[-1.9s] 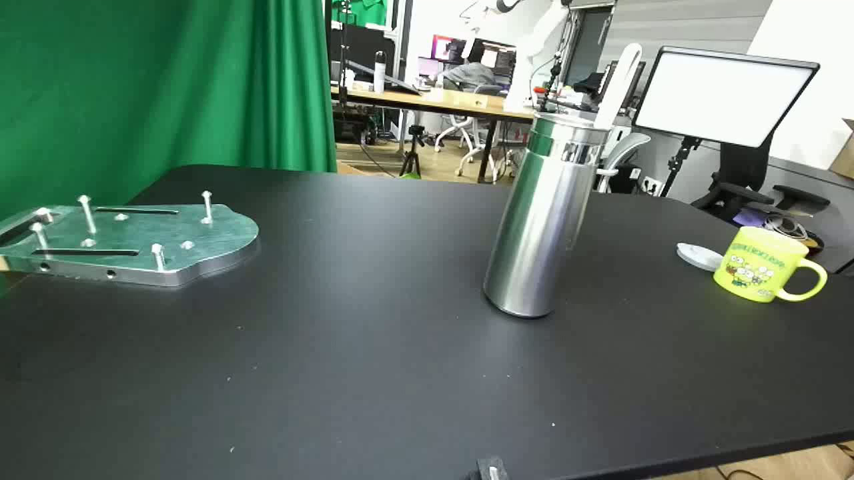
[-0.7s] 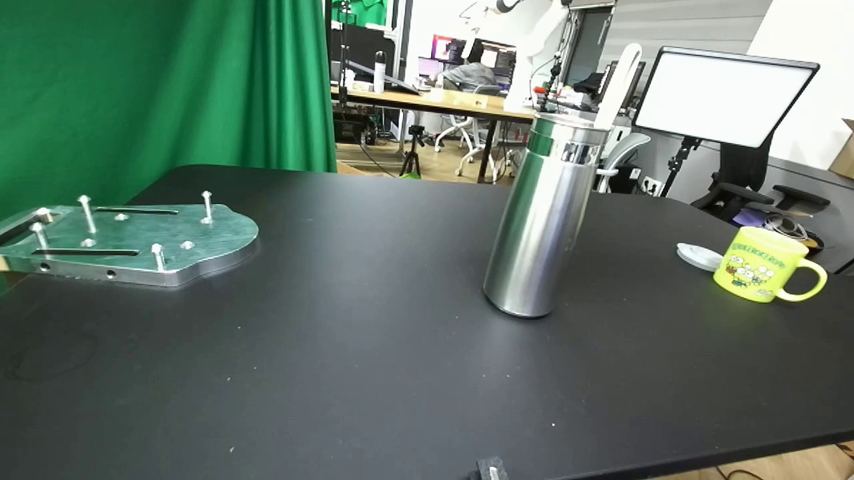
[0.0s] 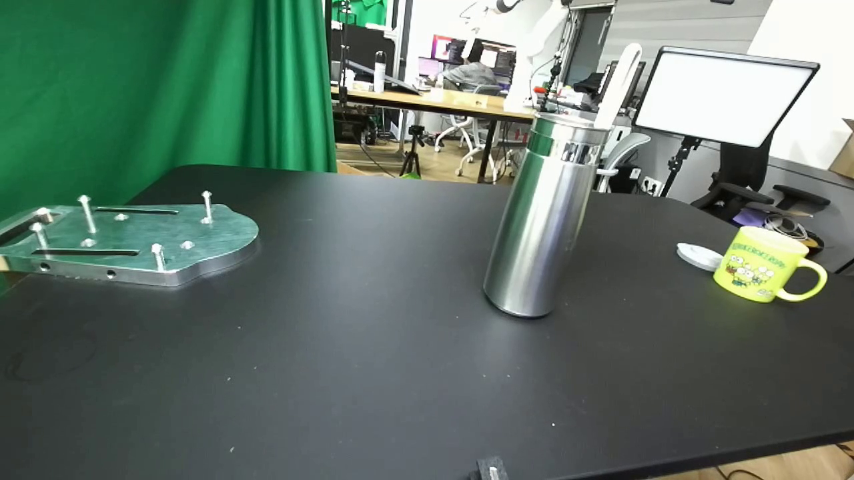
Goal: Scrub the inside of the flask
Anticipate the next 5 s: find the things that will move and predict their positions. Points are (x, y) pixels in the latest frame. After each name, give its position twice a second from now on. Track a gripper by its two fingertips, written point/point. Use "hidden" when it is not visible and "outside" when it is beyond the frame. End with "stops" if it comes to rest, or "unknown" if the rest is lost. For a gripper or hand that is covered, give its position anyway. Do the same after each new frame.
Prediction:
white bottle brush: (576, 168) (576, 168) (576, 168) (576, 168) (576, 168) (576, 168) (576, 168) (576, 168) (576, 168) (573, 164) (578, 143)
black two-finger gripper: (721, 3)/(781, 0) (685, 14)/(754, 0) (672, 17)/(744, 0) (647, 30)/(720, 5) (628, 41)/(710, 15) (616, 47)/(710, 29) (598, 53)/(691, 46) (576, 63)/(660, 70) (582, 77)/(636, 86) (598, 76)/(618, 81) (604, 51)/(627, 51)

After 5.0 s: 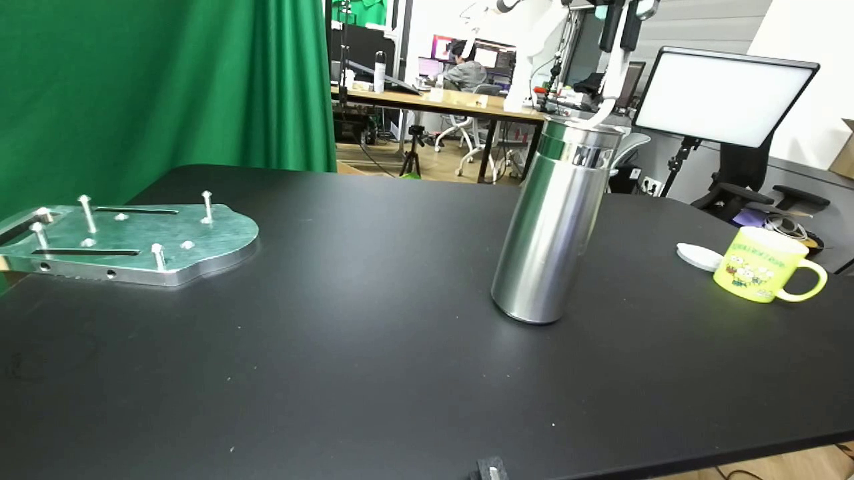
white bottle brush: (578, 143) (580, 111) (588, 93) (578, 156) (584, 121) (596, 65) (600, 94) (601, 123) (591, 153) (585, 155) (588, 117)
black two-finger gripper: (604, 51)/(627, 51) (607, 0)/(629, 0) (618, 0)/(640, 0) (607, 62)/(629, 62) (609, 33)/(631, 33) (625, 1)/(648, 1) (627, 5)/(650, 3) (626, 17)/(650, 14) (615, 61)/(637, 60) (608, 65)/(629, 65) (610, 12)/(633, 12)

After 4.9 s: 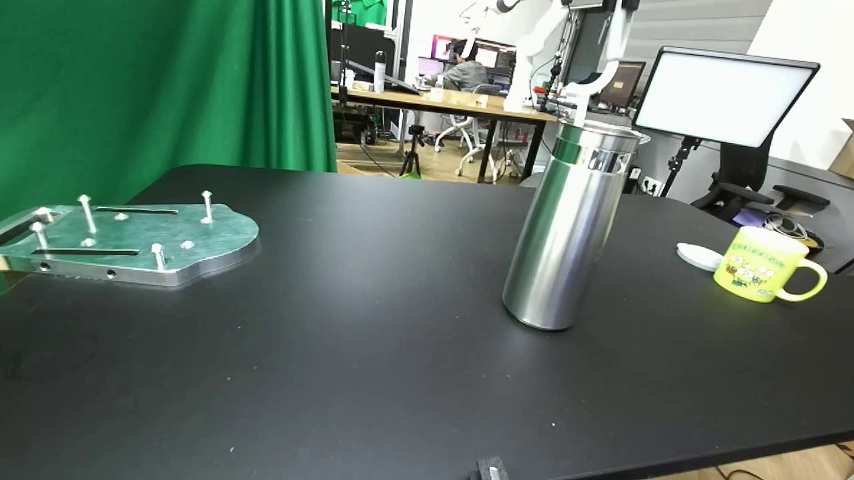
white bottle brush: (587, 115) (590, 125) (587, 133) (588, 100) (595, 70) (600, 67) (606, 64) (595, 132) (586, 171) (597, 143) (604, 126)
black two-finger gripper: (608, 9)/(631, 9) (614, 19)/(637, 19) (611, 32)/(633, 32) (615, 17)/(637, 17) (625, 0)/(647, 0) (630, 0)/(653, 0) (635, 0)/(658, 0) (619, 37)/(641, 35) (608, 87)/(628, 87) (622, 47)/(643, 46) (631, 22)/(654, 19)

